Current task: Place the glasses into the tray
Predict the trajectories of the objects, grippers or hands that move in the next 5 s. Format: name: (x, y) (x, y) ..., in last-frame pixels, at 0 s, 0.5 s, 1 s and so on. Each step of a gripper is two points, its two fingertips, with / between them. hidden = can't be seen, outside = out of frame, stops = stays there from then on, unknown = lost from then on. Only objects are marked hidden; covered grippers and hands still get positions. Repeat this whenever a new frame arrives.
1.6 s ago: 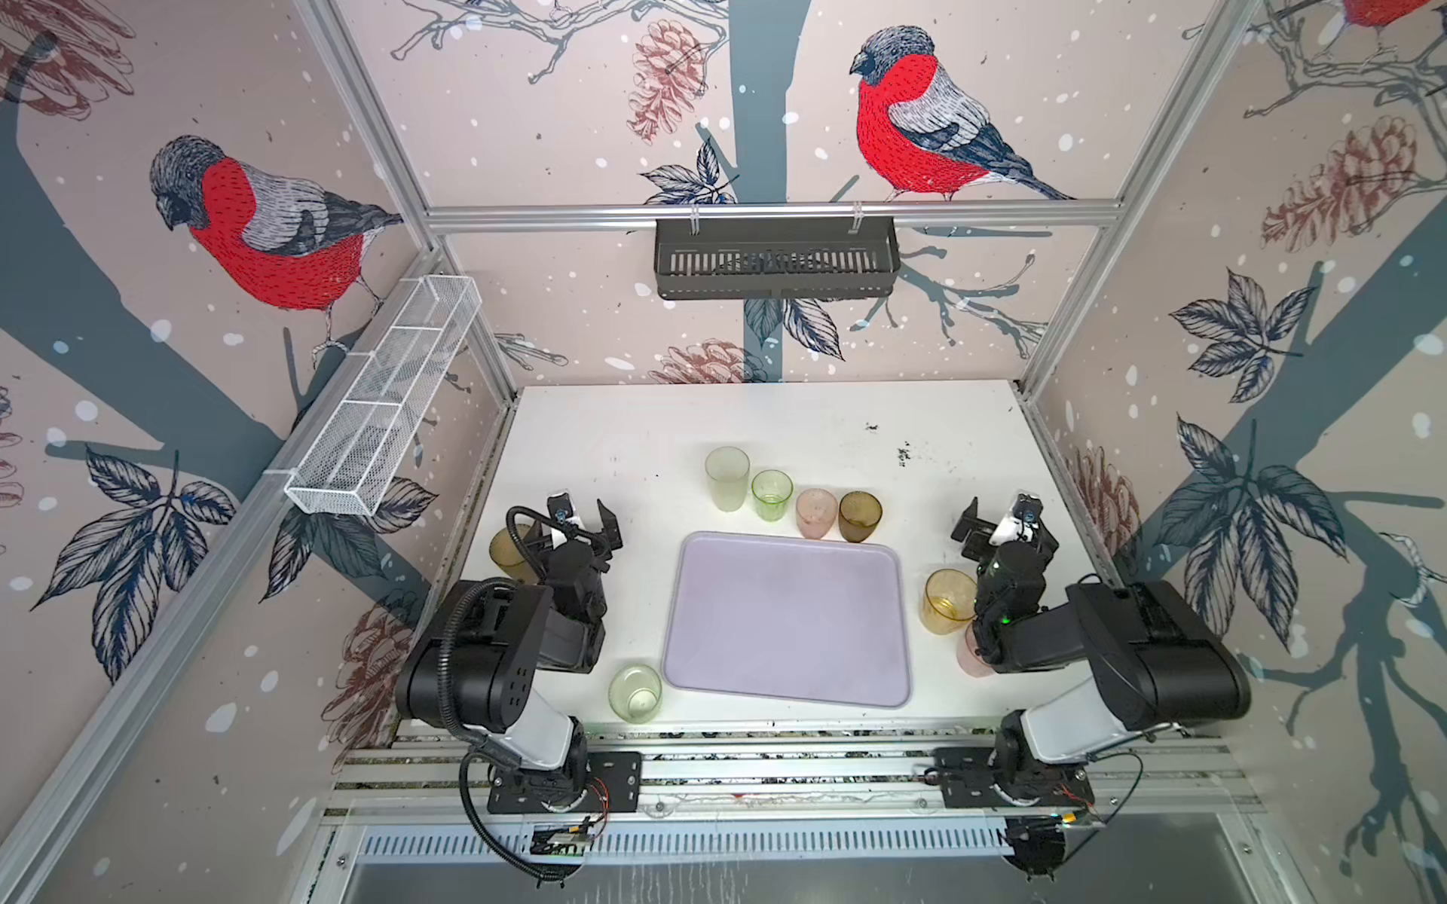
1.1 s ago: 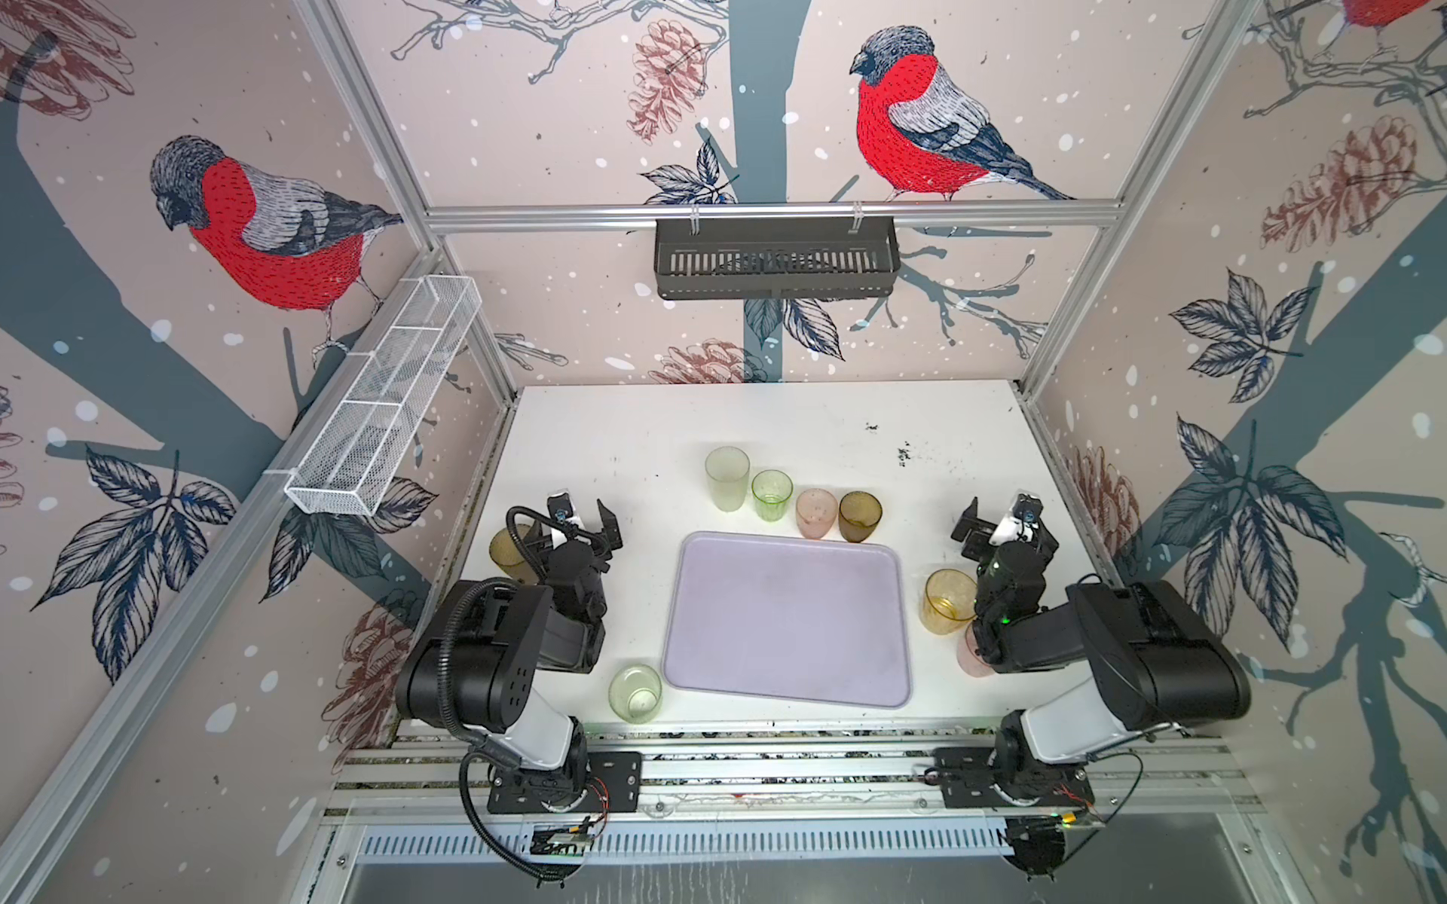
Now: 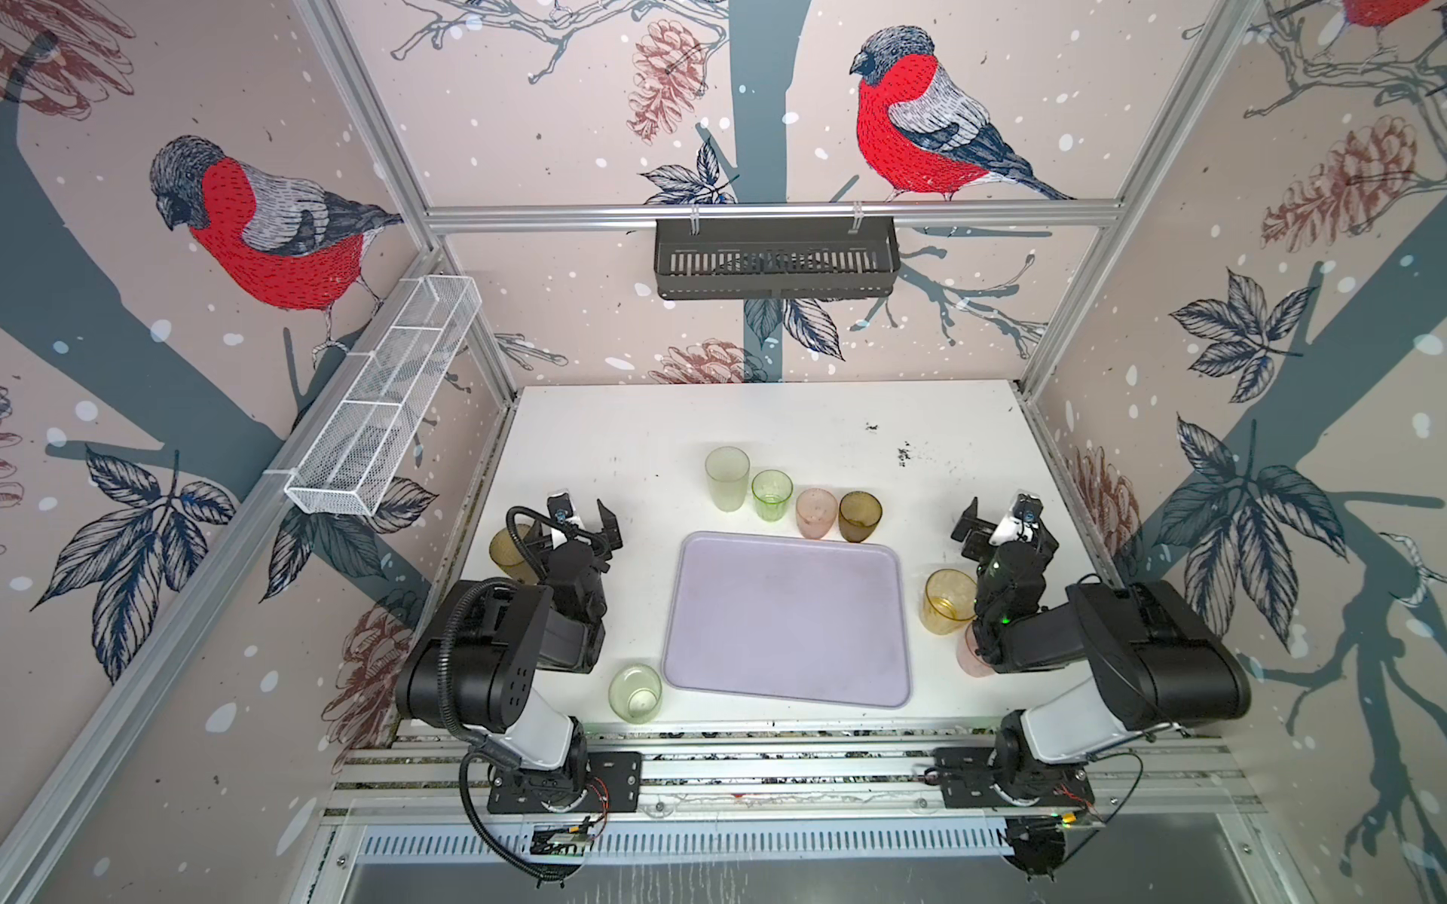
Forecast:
robot's left gripper: (540, 518)/(597, 503) (540, 505)/(598, 492) (541, 488)/(602, 477) (555, 477)/(616, 466) (568, 481)/(629, 467) (588, 524)/(649, 508) (627, 614)/(686, 605) (650, 656)/(696, 651) (651, 673)/(690, 668) (650, 684)/(678, 681) (652, 689)/(673, 687)
robot's right gripper: (980, 497)/(1036, 516) (981, 494)/(1039, 513) (983, 476)/(1043, 494) (980, 472)/(1045, 487) (972, 450)/(1039, 467) (918, 460)/(983, 459) (889, 483)/(947, 476) (869, 493)/(922, 483) (861, 491)/(914, 481) stops

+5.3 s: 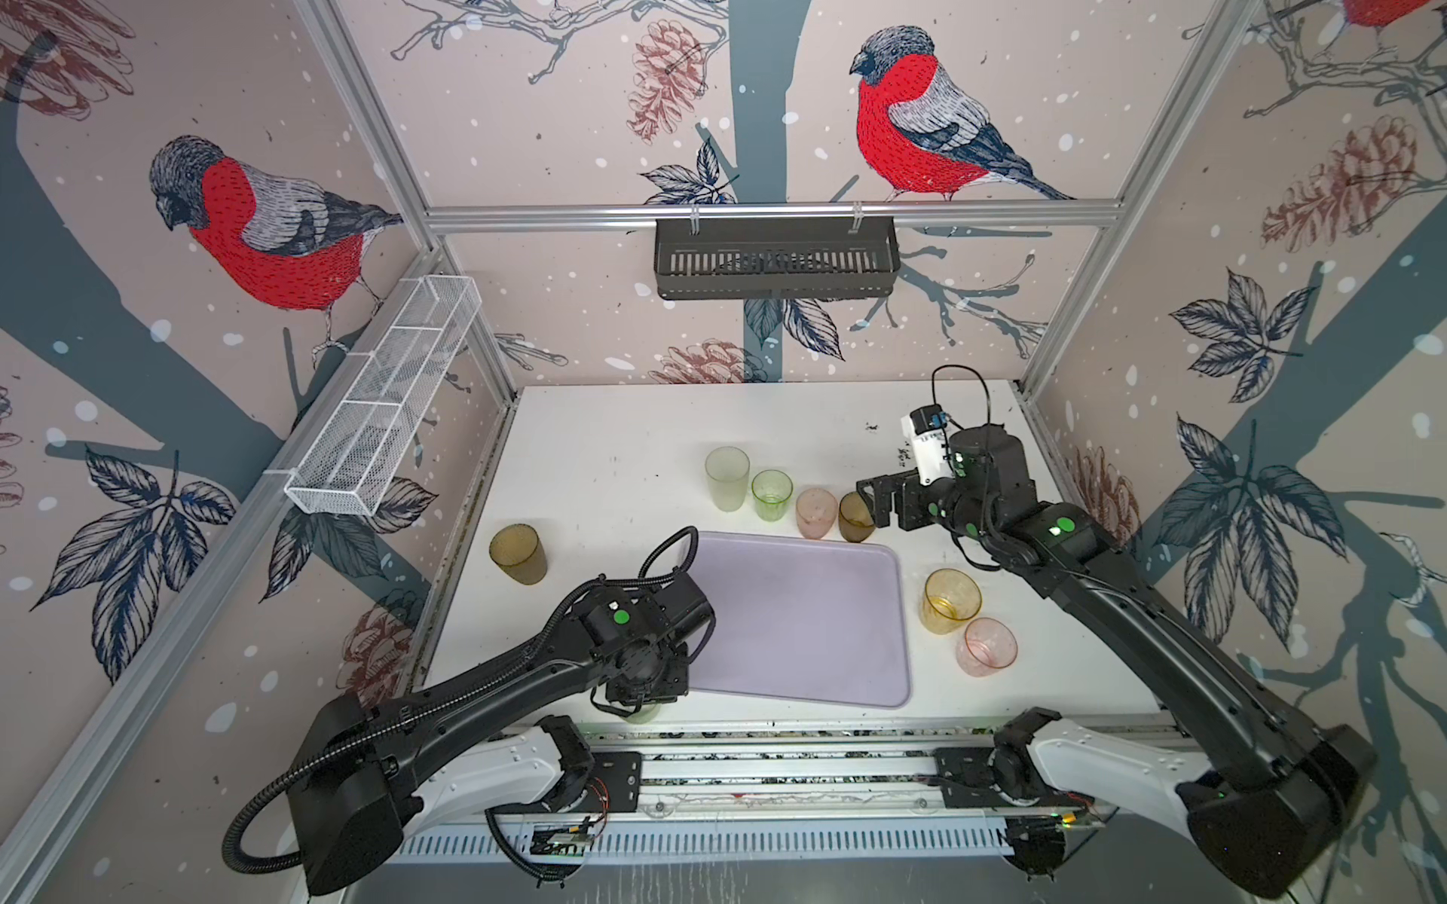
short pale green glass: (635, 692) (635, 692) (635, 692) (635, 691) (636, 682) (639, 655) (671, 608) (683, 573) (693, 554) (701, 547) (706, 547)
robot's left gripper: (654, 691)/(670, 690) (657, 691)/(669, 690) (658, 690)/(668, 690) (659, 691)/(665, 690) (657, 689)/(660, 689) (664, 662)/(668, 662) (697, 612)/(701, 612) (705, 572)/(709, 573) (712, 549)/(716, 550) (722, 549)/(725, 550) (726, 551)/(729, 551)
robot's right gripper: (858, 484)/(910, 472) (859, 483)/(912, 471) (863, 481)/(918, 468) (867, 475)/(922, 461) (869, 474)/(925, 459) (871, 473)/(927, 459) stops

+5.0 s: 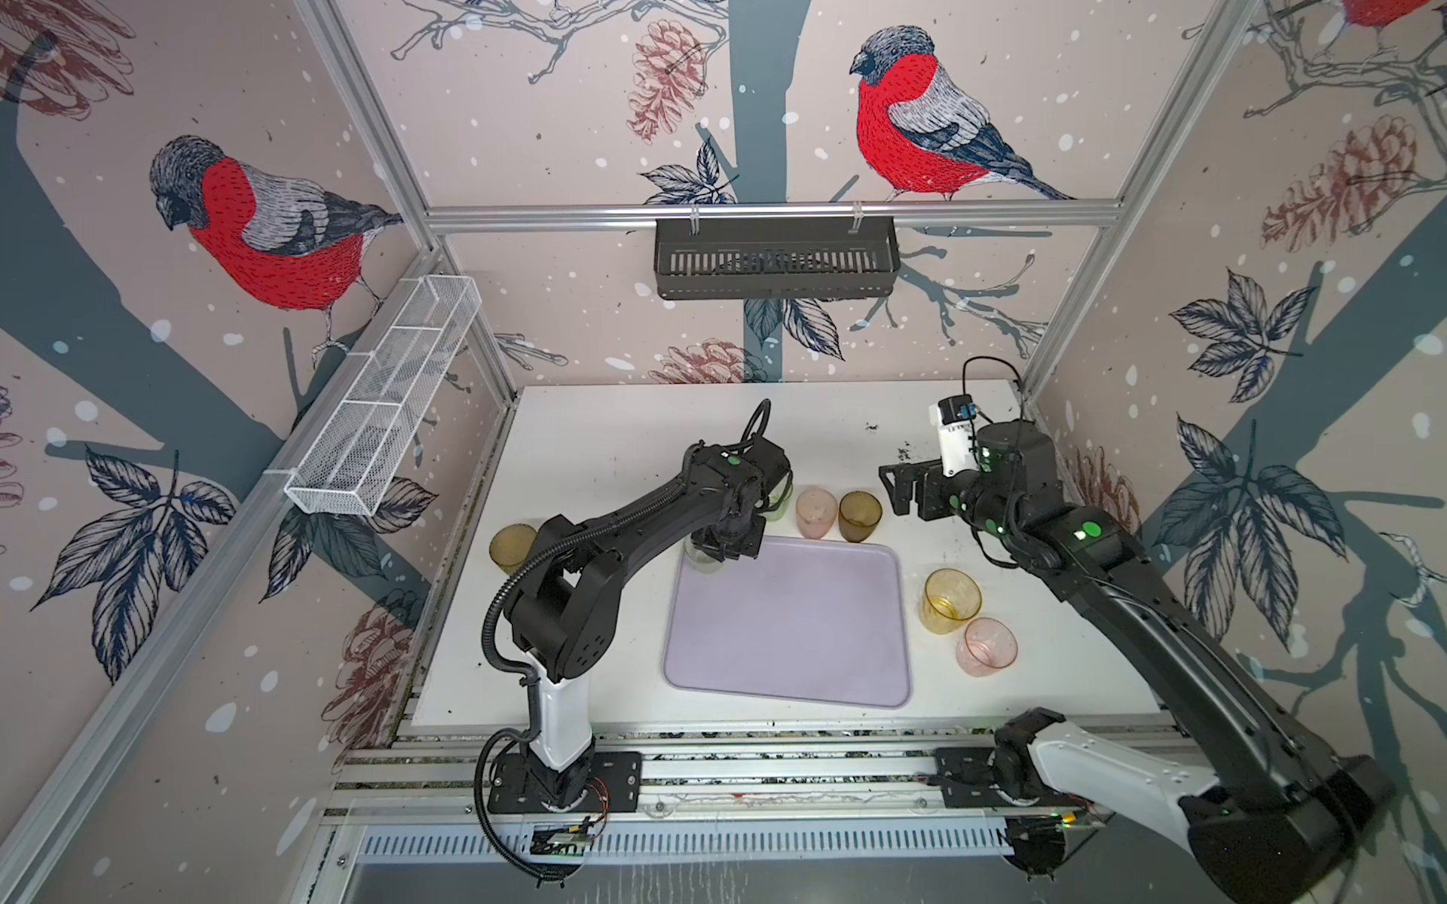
robot's left gripper: (726, 551)/(729, 552) (728, 552)/(731, 553) (728, 551)/(732, 552) (726, 549)/(735, 551) (725, 545)/(737, 549) (728, 534)/(745, 537) (732, 530)/(760, 534) (728, 541)/(771, 545) (727, 554)/(779, 558) (726, 576)/(779, 591) (728, 573)/(779, 589)
robot's right gripper: (881, 469)/(937, 460) (883, 469)/(939, 459) (884, 468)/(940, 459) (884, 468)/(940, 459) (884, 468)/(940, 459) (884, 466)/(939, 458) (886, 468)/(941, 460) (885, 480)/(940, 475) (901, 500)/(961, 503) (918, 538)/(978, 557) (930, 589)/(986, 612)

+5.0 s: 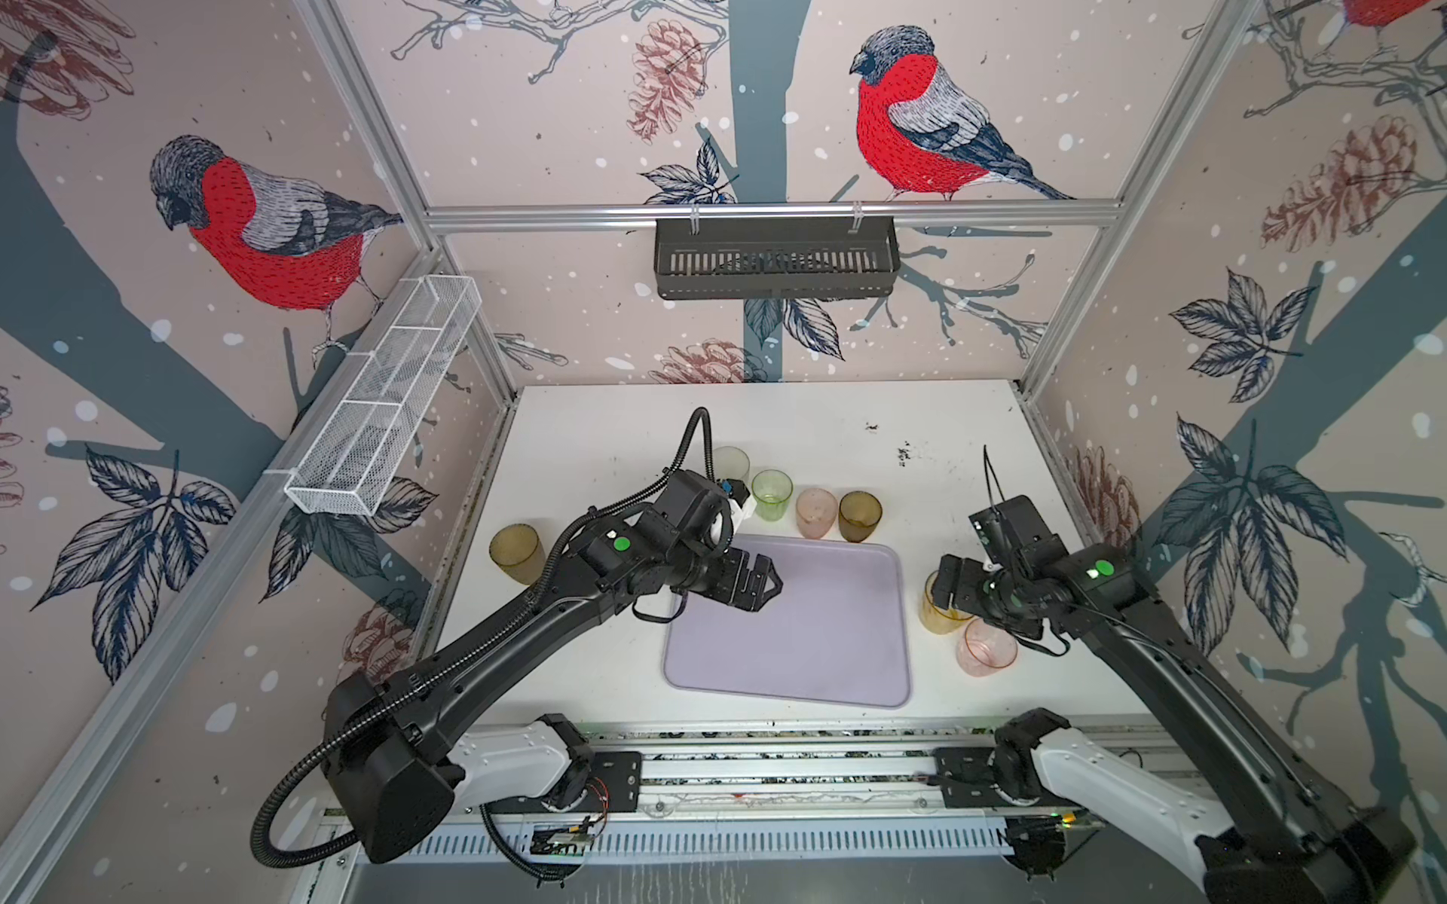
robot's right gripper: (930, 586)/(986, 608) (932, 621)/(979, 640) (933, 628)/(969, 643) (935, 628)/(969, 644) (936, 632)/(966, 645) (939, 635)/(965, 646) (942, 635)/(967, 646) (947, 638)/(966, 646) stops

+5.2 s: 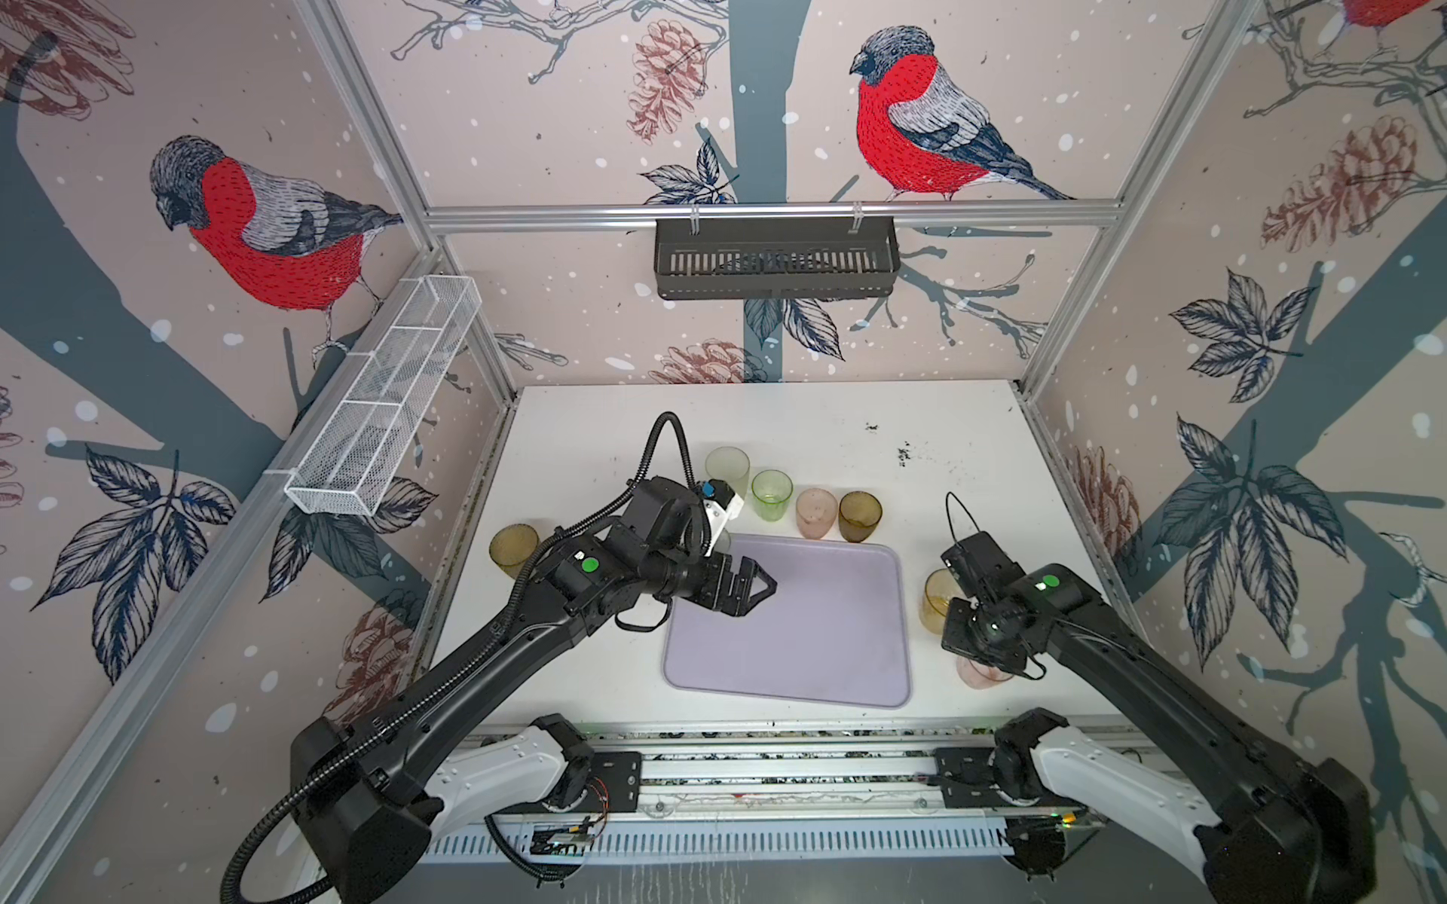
clear pink glass: (986, 658) (986, 658) (979, 653) (969, 615) (936, 577) (843, 536) (792, 527) (773, 533) (765, 542) stops
robot's left gripper: (726, 571)/(774, 588) (726, 565)/(773, 581) (724, 566)/(772, 581) (719, 557)/(767, 571) (708, 549)/(757, 560) (699, 548)/(748, 557) (670, 548)/(722, 551) (647, 563)/(702, 561) (640, 574)/(695, 570) stops
robot's right gripper: (959, 642)/(959, 642) (960, 642)/(961, 642) (958, 638)/(959, 638) (955, 608)/(956, 608) (924, 567)/(924, 567) (819, 531)/(819, 531) (772, 520)/(773, 520) (760, 532)/(761, 532) (750, 541)/(750, 541) (747, 552)/(747, 551) (746, 556)/(746, 556)

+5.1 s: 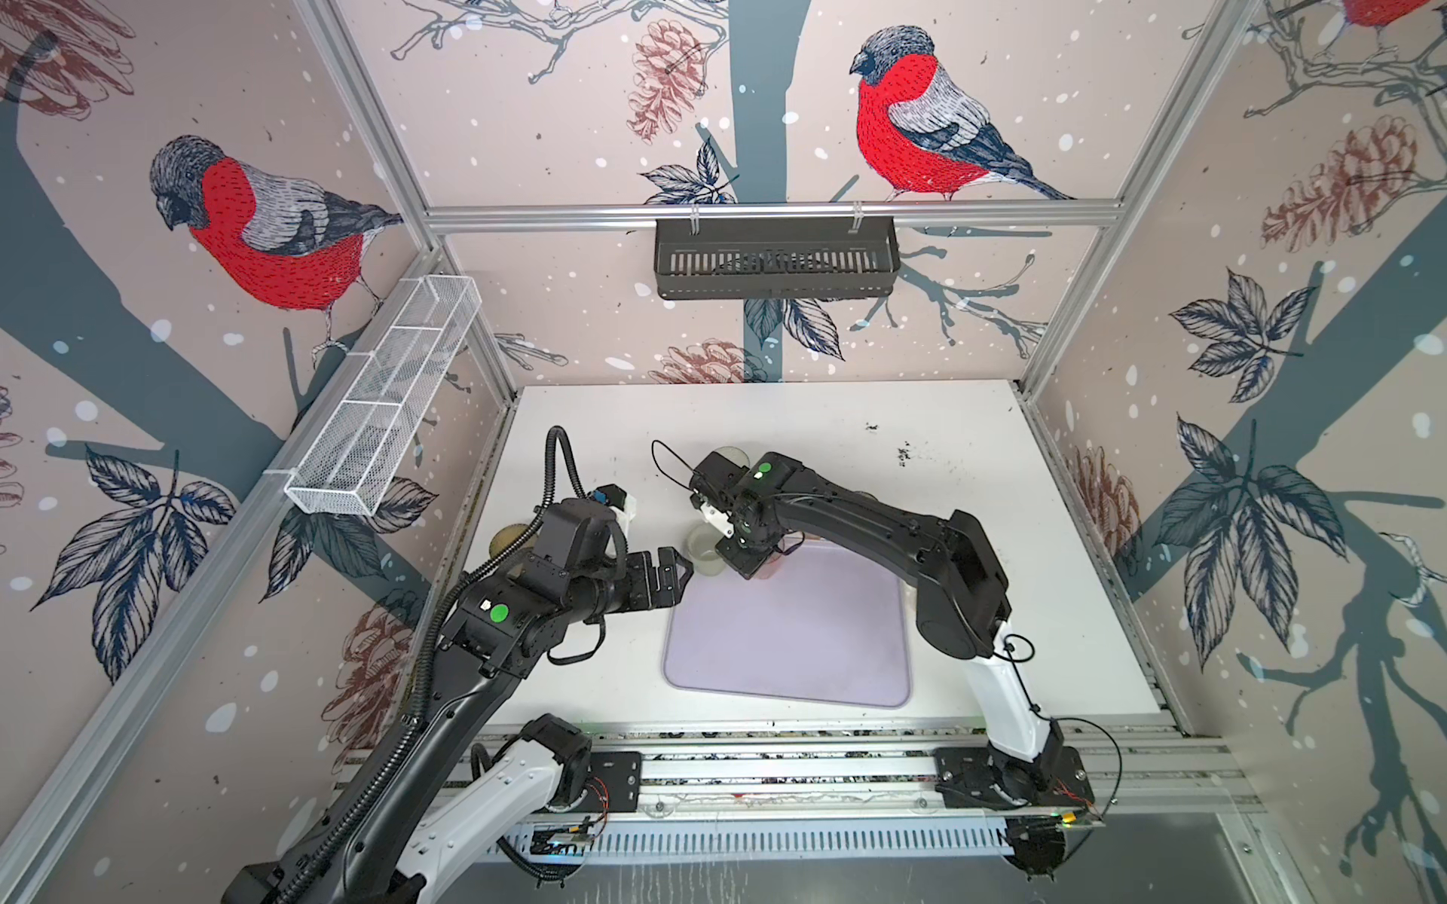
robot's left gripper: (635, 575)/(691, 568) (634, 576)/(690, 570) (632, 574)/(689, 566) (635, 571)/(691, 564) (641, 565)/(697, 557) (644, 549)/(702, 539) (639, 546)/(697, 528) (621, 542)/(677, 518) (569, 547)/(623, 516) (533, 560)/(586, 525) (497, 573)/(549, 533)
robot's right gripper: (746, 558)/(746, 557) (746, 560)/(747, 559) (744, 563)/(749, 559) (741, 554)/(750, 546) (750, 530)/(765, 519) (782, 517)/(806, 503) (820, 510)/(853, 490) (810, 503)/(844, 481) (797, 490)/(833, 469) (790, 481)/(839, 454) (794, 480)/(844, 453)

